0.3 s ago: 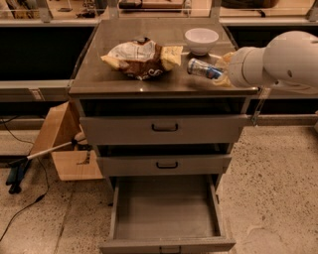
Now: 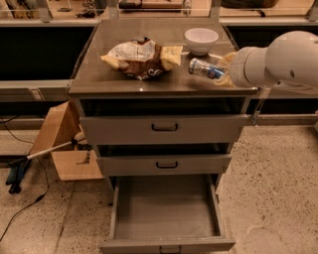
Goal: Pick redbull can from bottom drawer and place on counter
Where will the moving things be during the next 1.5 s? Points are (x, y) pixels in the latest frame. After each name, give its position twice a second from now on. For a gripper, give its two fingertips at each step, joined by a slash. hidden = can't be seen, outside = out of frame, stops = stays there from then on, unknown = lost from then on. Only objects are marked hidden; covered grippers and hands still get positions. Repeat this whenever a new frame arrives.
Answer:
redbull can: (208, 70) (208, 70) (212, 70) (216, 69)
robot gripper: (218, 63)/(214, 81) (217, 63)/(214, 81) (219, 57)/(213, 83) (221, 51)/(212, 85)

